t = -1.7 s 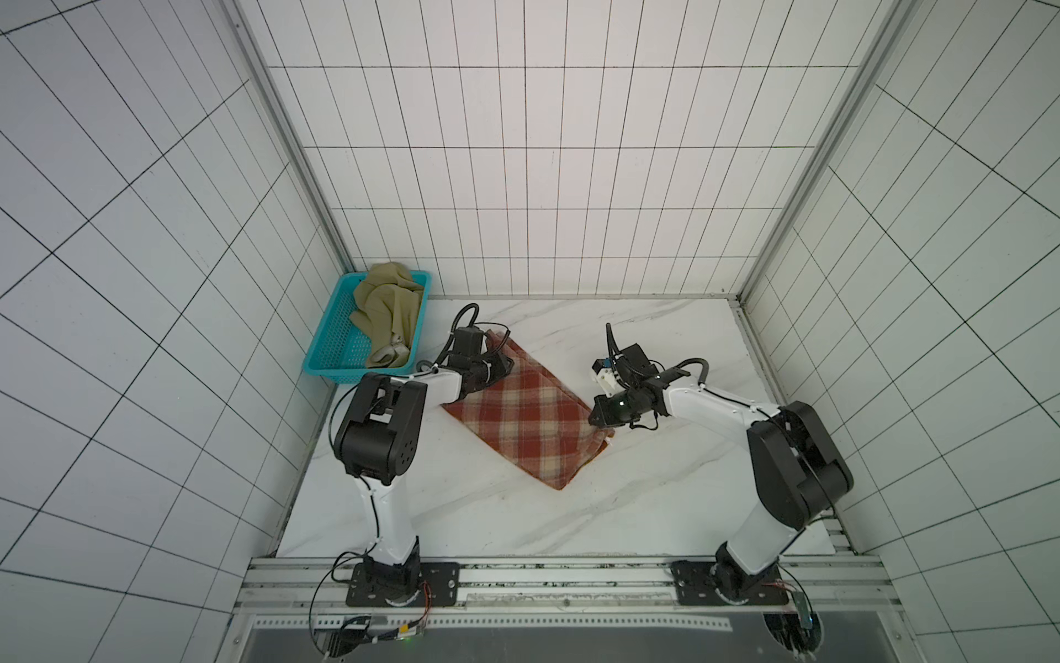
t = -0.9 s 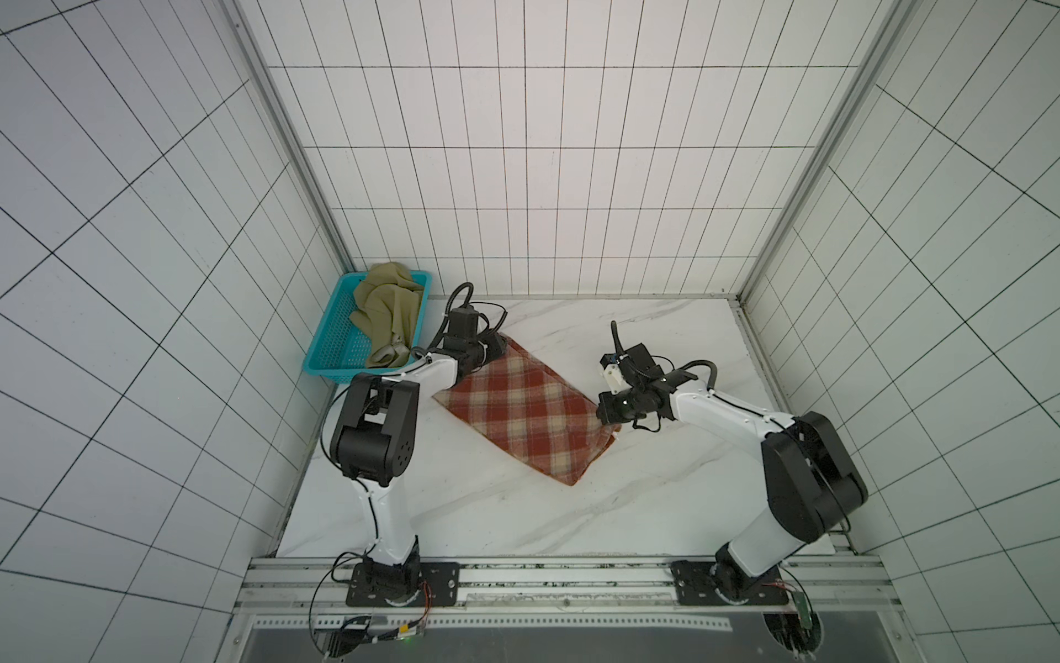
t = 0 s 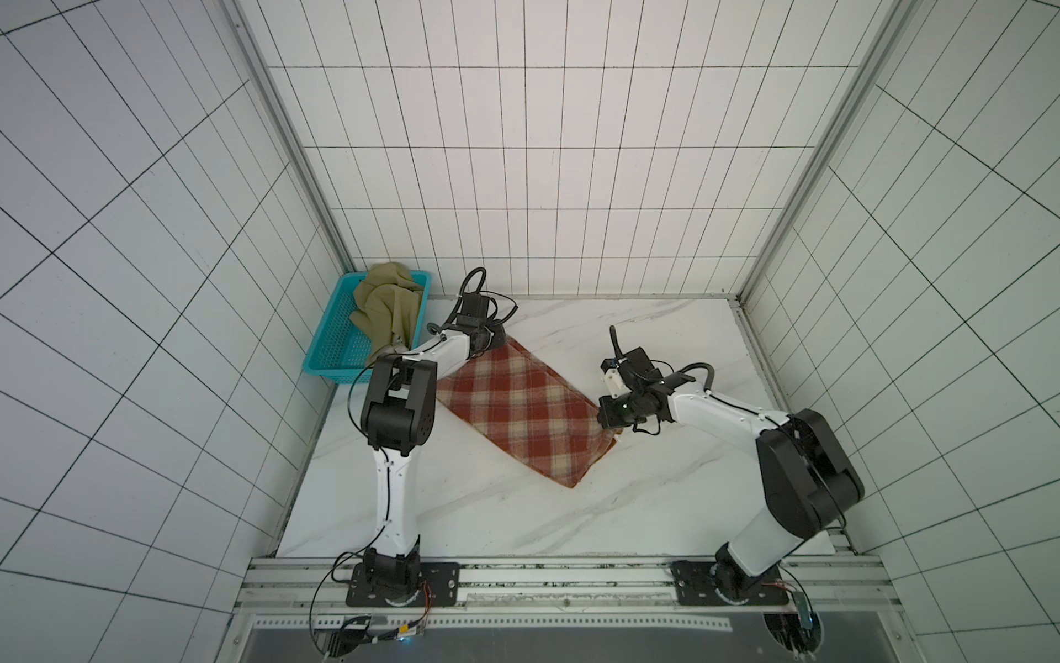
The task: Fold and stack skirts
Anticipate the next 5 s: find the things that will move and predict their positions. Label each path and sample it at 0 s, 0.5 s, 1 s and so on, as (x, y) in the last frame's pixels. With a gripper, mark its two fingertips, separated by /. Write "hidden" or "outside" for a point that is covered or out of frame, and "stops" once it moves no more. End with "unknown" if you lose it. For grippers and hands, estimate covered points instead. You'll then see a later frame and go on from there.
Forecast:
robot's left gripper: (498, 336)/(499, 336) (498, 322)/(498, 322) (504, 324)/(505, 324) (511, 326)/(512, 326) (506, 333)/(518, 327) (496, 335)/(507, 330) (486, 390)/(497, 385) (474, 409)/(485, 403) (463, 418)/(475, 411) (468, 413)/(480, 407) (456, 442)/(468, 435)
robot's right gripper: (599, 419)/(601, 418) (602, 416)/(604, 416) (603, 417)/(604, 417) (605, 420)/(607, 420) (604, 421)/(618, 420) (588, 430)/(596, 428) (594, 429)/(595, 429) (595, 417)/(597, 417) (600, 400)/(601, 400) (577, 424)/(578, 423) (581, 444)/(583, 444)

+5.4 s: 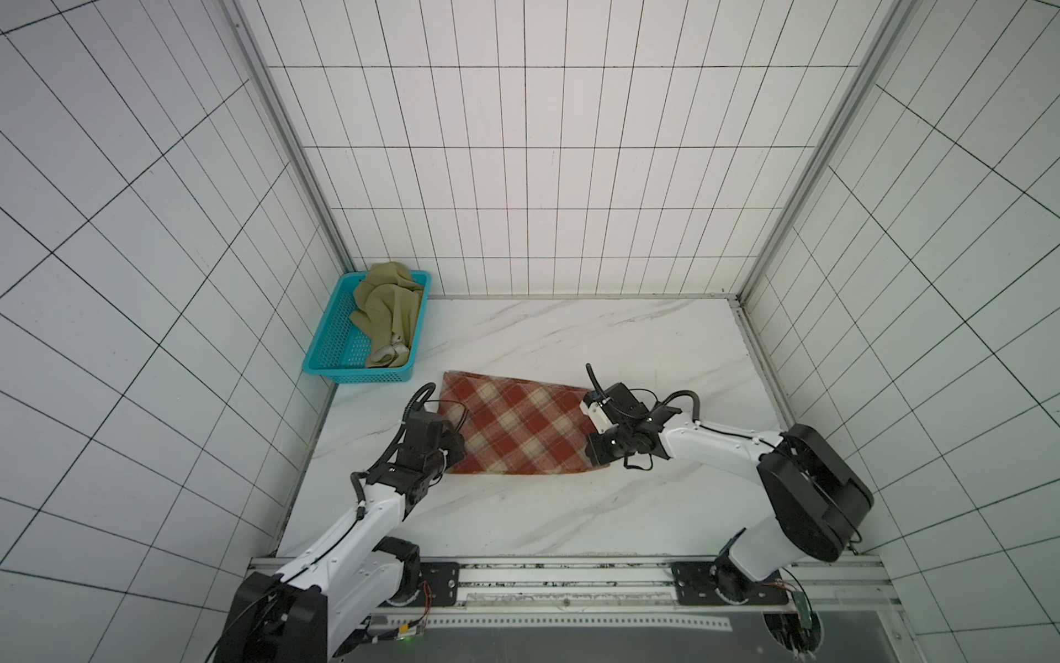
red plaid skirt: (522, 426) (523, 426) (523, 426) (523, 426) (523, 426) (523, 426) (523, 426) (539, 423) (561, 415) (578, 412) (588, 411)
robot's left gripper: (451, 446)/(462, 439) (486, 421)/(499, 417) (548, 410)/(561, 410) (567, 415)/(579, 415) (569, 417)/(580, 417) (569, 417)/(581, 418) (570, 417)/(581, 417) (527, 388)/(538, 387) (506, 434)/(517, 432) (535, 452)/(546, 451) (568, 463)/(579, 463)
robot's right gripper: (586, 454)/(588, 454) (594, 441)/(606, 439) (615, 409)/(633, 412) (608, 426)/(623, 431) (598, 431)/(611, 435) (588, 430)/(600, 434) (591, 435)/(593, 436) (608, 417)/(611, 417) (629, 397)/(633, 397) (642, 388)/(646, 388) (628, 380)/(632, 380)

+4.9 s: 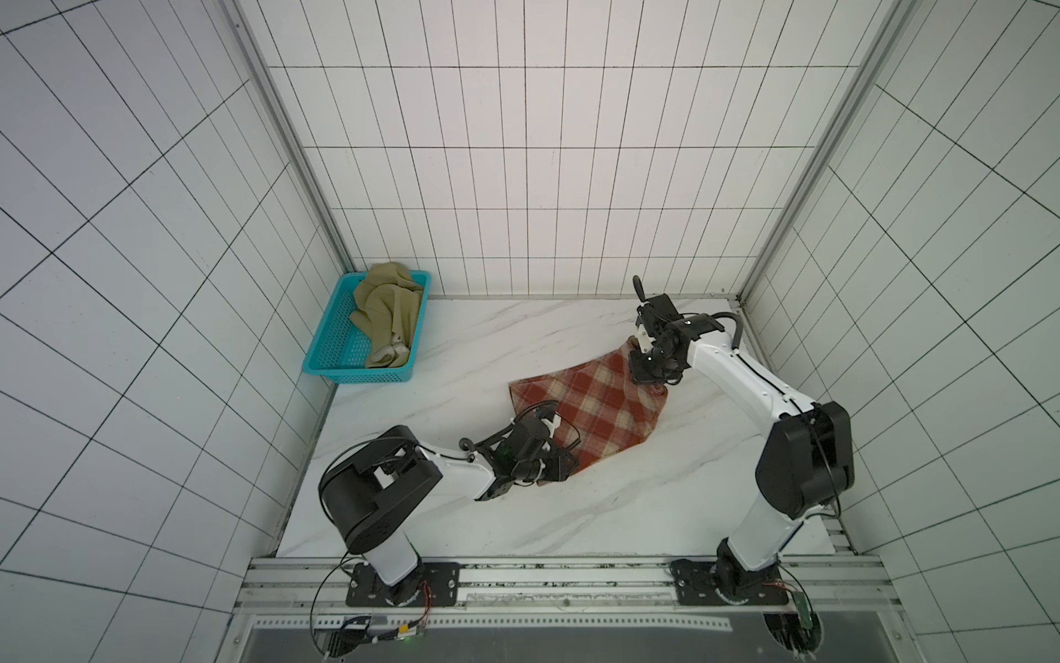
red plaid skirt: (591, 409) (576, 417) (568, 422) (568, 423) (564, 425) (560, 428) (557, 430) (552, 430) stops
robot's left gripper: (568, 463)/(578, 463) (569, 463)/(579, 463) (558, 433)/(569, 432) (520, 447)/(531, 446) (523, 445)/(534, 444) (524, 446)/(534, 445) (522, 449)/(533, 449) (520, 453)/(530, 453) (519, 454)/(530, 453) stops
robot's right gripper: (637, 379)/(641, 379) (597, 392)/(600, 391) (584, 397)/(587, 396) (582, 396)/(586, 396) (569, 412)/(573, 411) (559, 416)/(563, 415) (544, 414)/(547, 414) (538, 416)/(542, 416) (537, 425)/(541, 425) (540, 424)/(543, 424) (544, 417)/(547, 417)

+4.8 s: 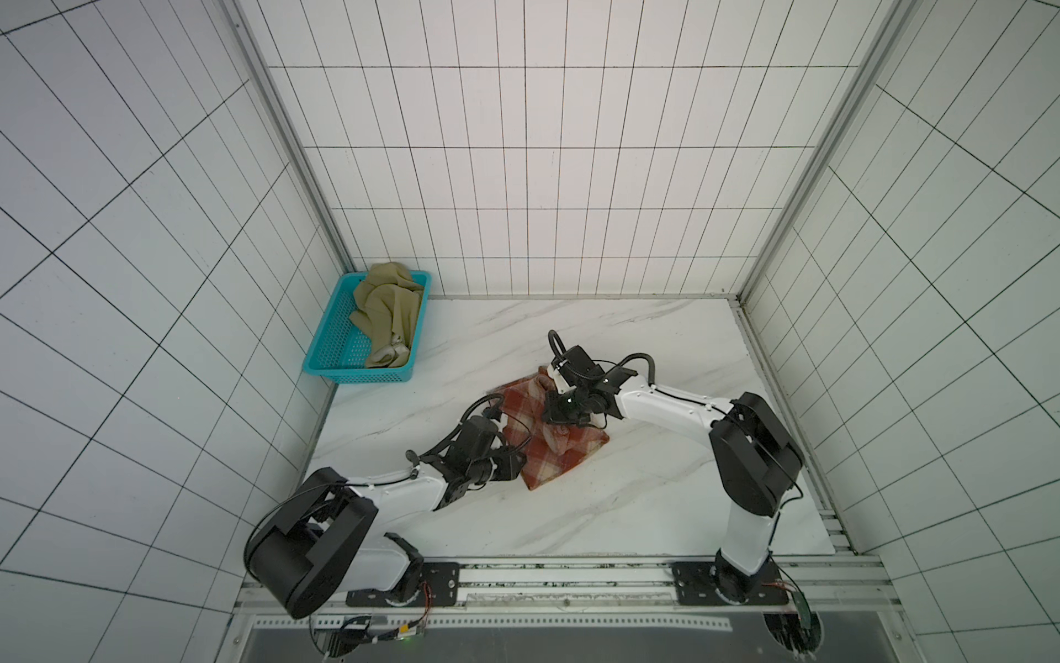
robot's left gripper: (515, 461)/(526, 460) (515, 461)/(526, 460) (504, 441)/(515, 439) (498, 440)/(508, 437) (497, 432)/(508, 429) (507, 419)/(518, 416) (504, 418)/(515, 416) (494, 418)/(505, 415) (492, 417)/(504, 414) (495, 415)/(507, 412) (530, 403)/(541, 402)
robot's right gripper: (543, 417)/(547, 417) (544, 420)/(547, 421) (536, 421)/(552, 422) (526, 424)/(544, 424) (521, 420)/(538, 420) (556, 395)/(573, 397) (558, 396)/(575, 398) (534, 401)/(548, 401) (512, 390)/(526, 391) (511, 380)/(524, 381) (565, 388)/(566, 388)

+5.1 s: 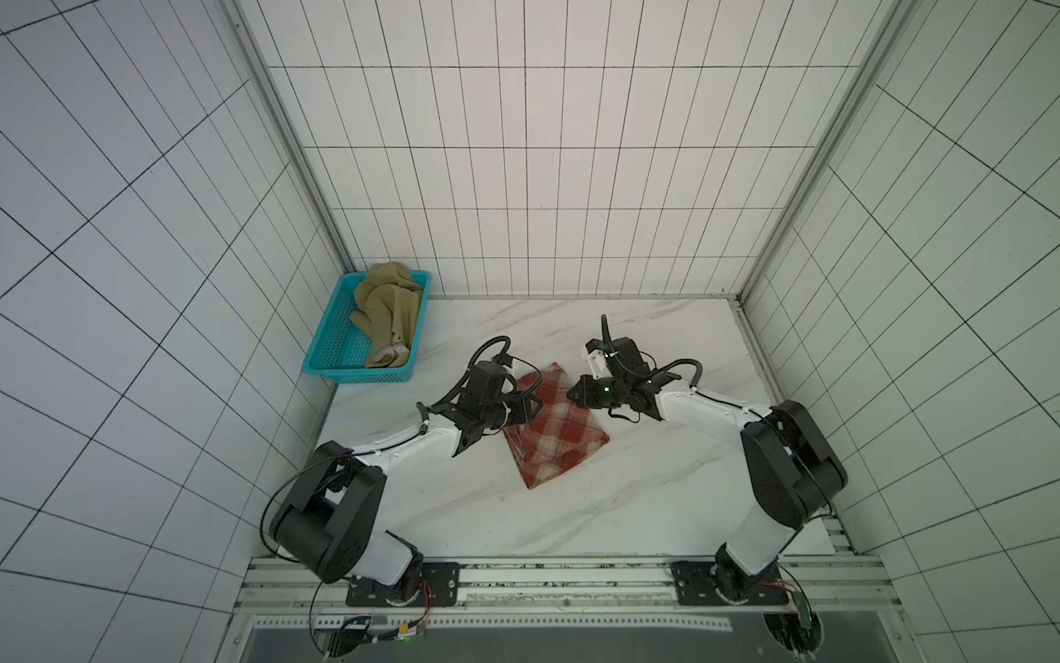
red plaid skirt: (550, 426) (548, 429) (534, 435) stops
robot's left gripper: (531, 406)/(542, 404) (519, 425)/(529, 422) (512, 406)/(523, 403) (520, 441)/(531, 438) (508, 449)/(519, 446) (506, 425)/(517, 423) (504, 433)/(516, 431) (499, 444)/(510, 441) (495, 437)/(506, 434) (501, 424)/(513, 421) (500, 427)/(511, 424)
robot's right gripper: (568, 394)/(570, 394) (572, 436)/(573, 436) (551, 450)/(553, 450) (561, 390)/(563, 390) (566, 412)/(567, 412) (557, 458)/(558, 458) (555, 400)/(556, 400) (560, 416)/(561, 416) (566, 413)/(570, 414) (574, 419)/(592, 419) (570, 427)/(588, 427)

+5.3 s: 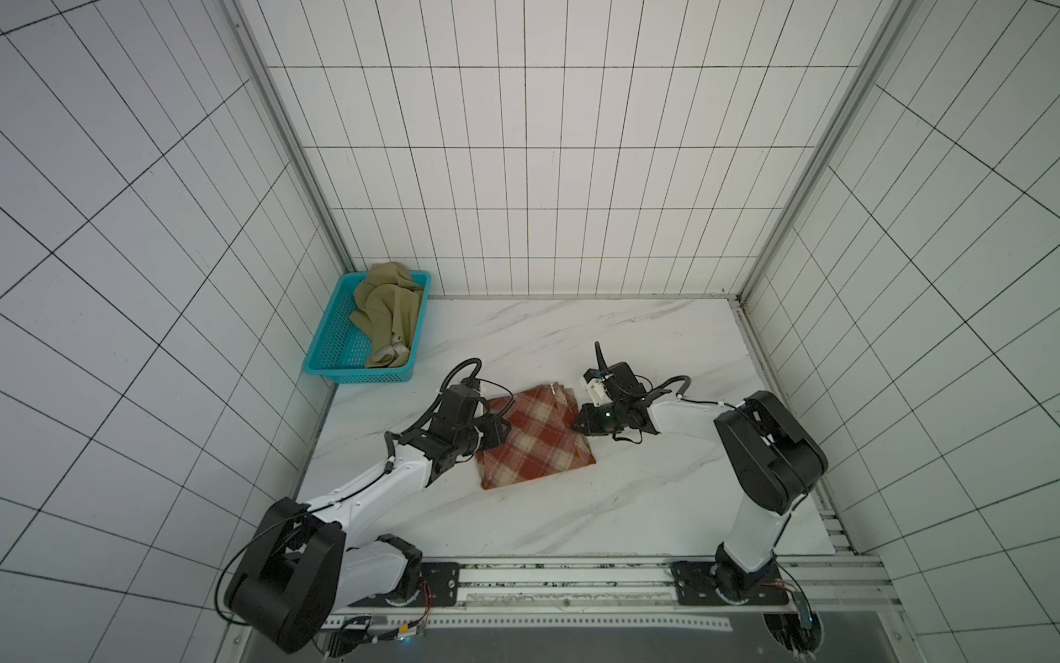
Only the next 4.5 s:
red plaid skirt: (535, 436) (563, 418) (616, 390) (654, 374) (669, 363) stops
robot's left gripper: (499, 430)/(510, 427) (500, 425)/(512, 422) (504, 418)/(516, 416) (505, 421)/(516, 418) (509, 416)/(521, 413) (511, 412)/(522, 409) (481, 355)/(497, 349) (382, 314)/(400, 301) (385, 316)/(403, 304) (402, 312)/(402, 311)
robot's right gripper: (573, 426)/(577, 426) (605, 404)/(606, 404) (660, 385)/(662, 386) (700, 375)/(702, 376) (709, 359)/(711, 360) (715, 360)/(718, 362) (737, 307)/(755, 315) (661, 321)/(675, 326) (643, 329)/(656, 333) (634, 344)/(645, 349)

